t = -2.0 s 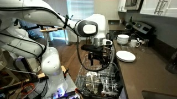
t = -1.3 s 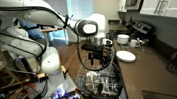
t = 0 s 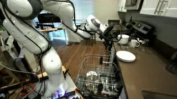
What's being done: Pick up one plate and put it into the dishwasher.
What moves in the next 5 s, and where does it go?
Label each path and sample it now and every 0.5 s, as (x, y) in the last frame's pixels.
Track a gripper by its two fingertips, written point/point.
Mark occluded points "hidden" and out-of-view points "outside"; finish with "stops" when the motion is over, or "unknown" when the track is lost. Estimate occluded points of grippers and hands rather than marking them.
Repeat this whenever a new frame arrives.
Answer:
gripper: (119, 41)/(112, 48) (119, 45)/(113, 50) (120, 45)/(113, 50) (120, 45)/(114, 51) (121, 45)/(115, 51) (120, 45)/(114, 50) (121, 47)/(115, 52) (122, 48)/(116, 53) (123, 48)/(117, 53) stops

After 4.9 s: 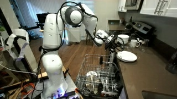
gripper: (123, 49)/(118, 53) (123, 50)/(118, 54) (123, 50)/(118, 54) (123, 50)/(118, 54) (122, 51)/(118, 54) (122, 52)/(119, 54) (124, 51)/(119, 54) (122, 53)/(120, 55) (124, 53)/(120, 55) (122, 55)/(121, 55) (121, 54)/(121, 54)

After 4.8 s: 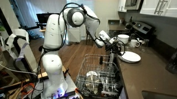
white plate: (131, 57) (129, 56) (127, 55) (126, 54) (127, 54) (126, 53) (125, 50) (123, 47) (121, 44) (119, 43) (116, 47)
gripper: (121, 55)/(121, 55) (119, 53)/(119, 53) (118, 51)/(117, 51) (120, 52)/(117, 54) (119, 53)/(119, 54) (120, 51)/(119, 51) (118, 49)/(118, 49) (117, 46)/(117, 46) (114, 42)/(113, 43) (112, 40)/(112, 41) (110, 45)/(110, 45)

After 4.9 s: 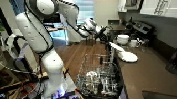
white plate: (117, 47) (113, 49) (108, 50) (104, 52) (102, 54) (100, 56) (98, 59) (95, 59) (92, 60) (89, 62) (90, 63)
gripper: (110, 44)/(110, 45) (105, 47)/(105, 47) (101, 47)/(100, 47) (100, 48)/(99, 48) (98, 50)/(98, 50) (98, 52)/(97, 52) (96, 55)/(96, 55) (93, 56)/(93, 56) (90, 57)/(90, 57) (89, 59)/(88, 58) (89, 59)/(89, 59)

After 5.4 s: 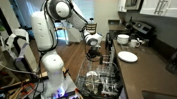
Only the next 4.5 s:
white plate: (90, 64) (90, 65) (90, 68) (90, 70) (90, 71) (89, 72) (89, 73) (88, 75) stops
gripper: (90, 60)/(89, 60) (89, 60)/(89, 60) (90, 63)/(89, 63) (90, 65)/(89, 64) (90, 65)/(90, 65) (90, 65)/(90, 65) (91, 66)/(89, 65) (93, 66)/(88, 64) (95, 65)/(88, 63) (98, 62)/(91, 60)

